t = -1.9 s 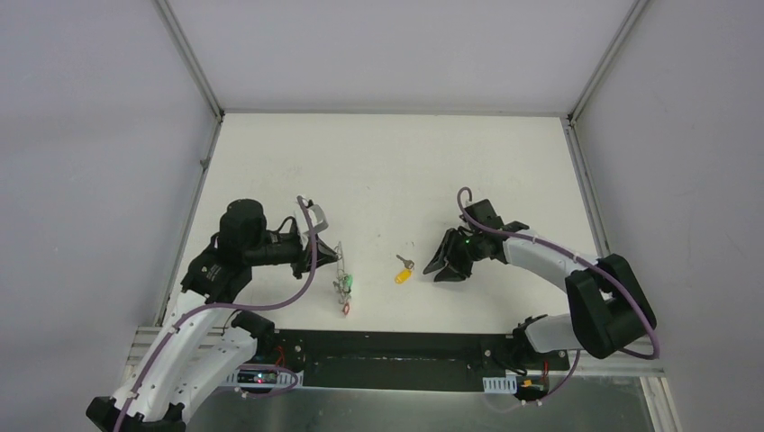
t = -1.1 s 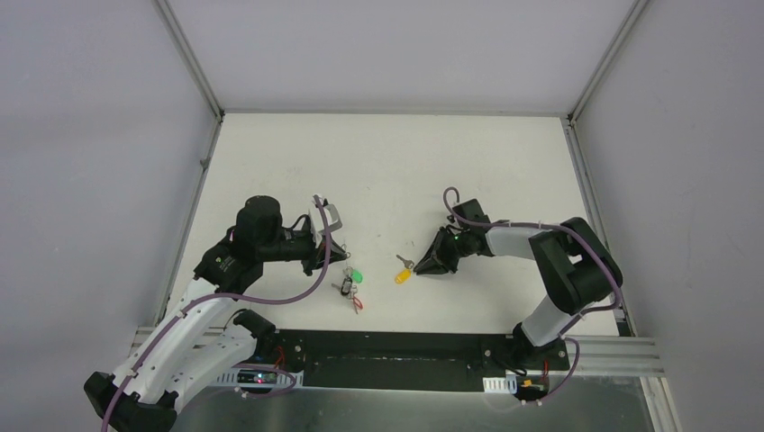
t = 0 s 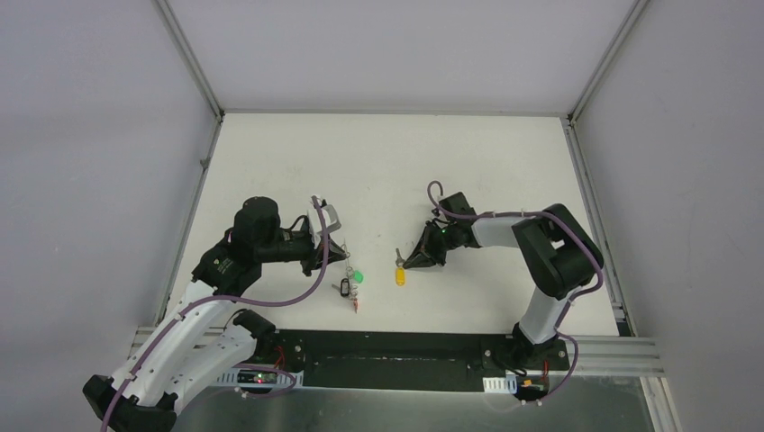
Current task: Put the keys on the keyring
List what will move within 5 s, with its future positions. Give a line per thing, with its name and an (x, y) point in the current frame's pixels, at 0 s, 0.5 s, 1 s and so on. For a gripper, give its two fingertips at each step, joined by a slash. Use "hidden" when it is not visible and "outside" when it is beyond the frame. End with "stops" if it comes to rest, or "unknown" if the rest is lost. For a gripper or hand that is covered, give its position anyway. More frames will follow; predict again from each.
key with yellow tag: (400, 268) (416, 248) (429, 232) (392, 243) (352, 253) (351, 263) (352, 274) (352, 276) stops
robot's left gripper: (348, 252)/(348, 252) (347, 252)/(347, 252) (352, 257)/(352, 257) (347, 262)/(347, 262) (346, 263)/(346, 263) (345, 265)/(345, 265) stops
robot's right gripper: (404, 265)/(404, 265) (410, 241)/(410, 241) (434, 222)/(434, 222) (398, 241)/(398, 241) (355, 249)/(355, 249) (346, 267)/(346, 267) stops

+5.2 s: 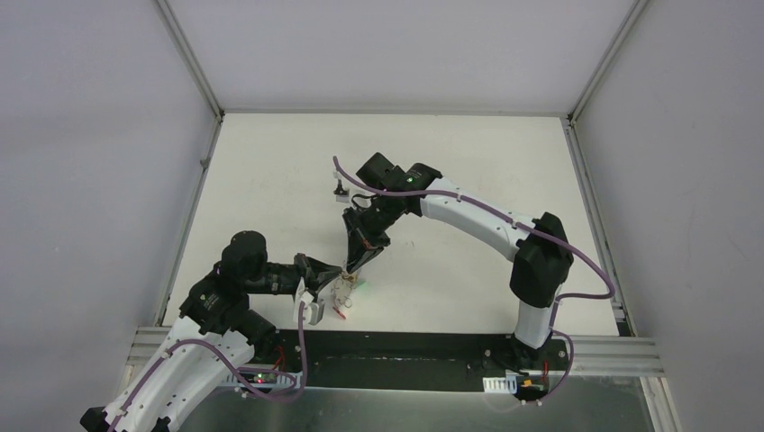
key with yellow tag: (349, 278) (359, 300) (362, 307) (362, 307) (362, 307) (362, 307) (362, 307) (361, 306) (361, 304) (369, 283) (377, 263)
large keyring with tagged keys: (345, 288) (345, 287) (344, 281) (343, 282) (338, 281) (330, 279) (322, 277) (322, 277) (322, 277) (326, 279) (336, 280)
robot's left gripper: (343, 269)/(343, 269) (343, 270)/(343, 270) (337, 261)/(337, 261) (342, 262)/(342, 262) (327, 253)/(327, 253) (317, 255)/(317, 255) (317, 256)/(317, 256) (317, 256)/(317, 256) (318, 257)/(318, 257) (322, 259)/(322, 259) (338, 260)/(338, 260)
robot's right gripper: (349, 271)/(349, 271) (357, 273)/(357, 273) (371, 278)/(387, 275) (357, 249)/(369, 240) (362, 259)/(376, 256) (361, 308)/(371, 306) (369, 308)/(374, 306) (364, 305)/(369, 303) (370, 303)/(371, 303) (373, 288)/(373, 288) (394, 243)/(394, 243)

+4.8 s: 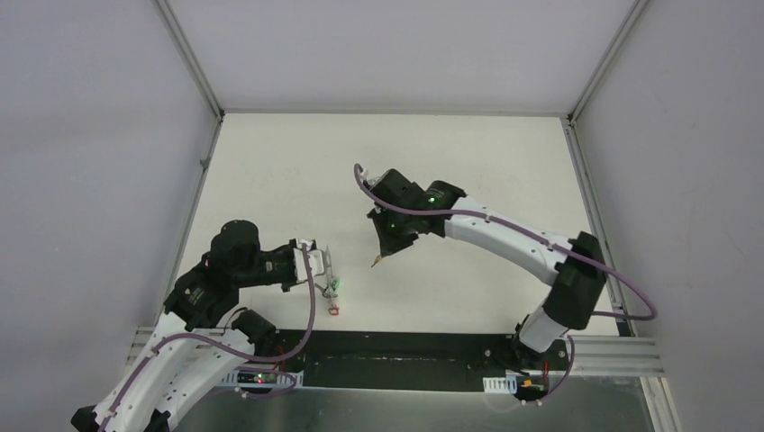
key with yellow tag: (377, 260) (376, 266) (359, 272) (344, 277) (345, 279) (347, 279) (345, 282) (346, 284) (345, 281) (340, 278) (336, 281)
large keyring with tagged keys: (331, 282) (343, 278) (347, 279) (345, 284) stops
robot's right gripper: (383, 253)/(383, 253) (394, 251)/(394, 251) (356, 268)/(356, 267) (343, 270)/(343, 270) (345, 273)/(345, 273) (347, 271)/(347, 271) (343, 273)/(343, 273) (346, 275)/(346, 275) (350, 276)/(350, 276) (341, 275)/(341, 275) (340, 273)/(341, 273)

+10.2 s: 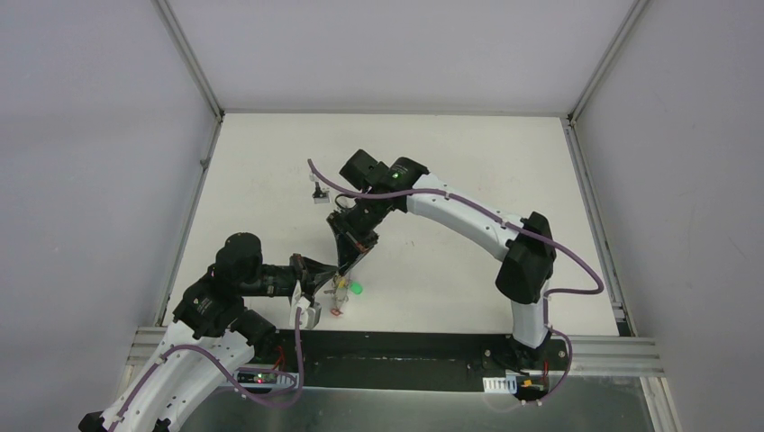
key with yellow tag: (341, 282) (344, 283) (344, 284) (344, 284) (350, 274) (362, 249) (367, 243) stops
large keyring with tagged keys: (341, 289) (341, 289) (341, 289) (341, 288) (346, 280) (359, 263) (368, 252) stops
robot's left gripper: (340, 269)/(340, 269) (340, 269)/(340, 269) (340, 270)/(340, 270) (339, 270)/(339, 270) (342, 269)/(342, 269) (358, 242)/(358, 242) (362, 228)/(362, 228) stops
robot's right gripper: (342, 273)/(342, 273) (344, 273)/(344, 273) (346, 275)/(346, 274) (347, 276)/(356, 271) (361, 247)/(381, 228) (380, 241)/(399, 211) (363, 244)/(365, 235) (362, 249)/(363, 231) (363, 247)/(364, 230) (367, 244)/(369, 226) (364, 243)/(365, 231)

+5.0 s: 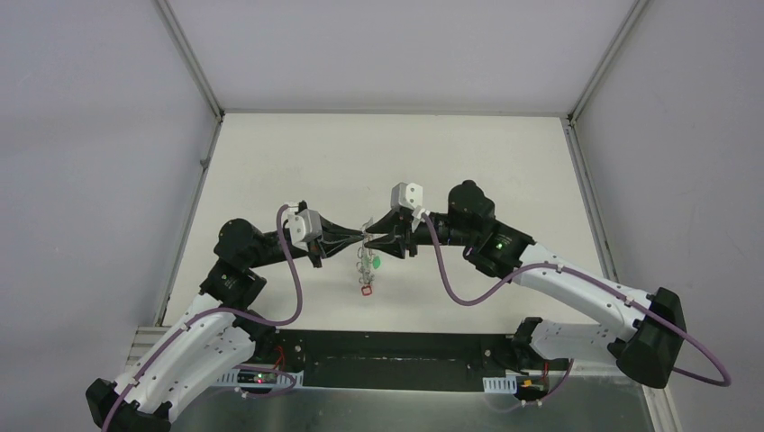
key with yellow tag: (368, 243) (370, 248) (379, 259) (396, 264) (412, 268) (413, 267) (414, 266) (406, 255) (398, 244) stops
large keyring with tagged keys: (366, 258) (364, 259) (371, 266) (383, 271) (396, 277) (393, 277) (393, 278) (393, 267) (394, 256) stops
robot's left gripper: (363, 233)/(363, 233) (364, 235)/(364, 235) (360, 234)/(362, 245) (361, 232)/(363, 250) (378, 244)/(378, 256) (391, 244)/(392, 253) (398, 253)/(398, 253) (393, 251)/(393, 251) (390, 237)/(390, 237) stops
robot's right gripper: (364, 243)/(365, 231) (364, 238)/(364, 238) (372, 249)/(372, 249) (387, 251)/(387, 251) (401, 255)/(401, 255) (402, 257)/(402, 257) (401, 256)/(401, 255) (401, 264)/(406, 239) (403, 240)/(405, 228) (398, 240)/(399, 229) (396, 236)/(396, 236)

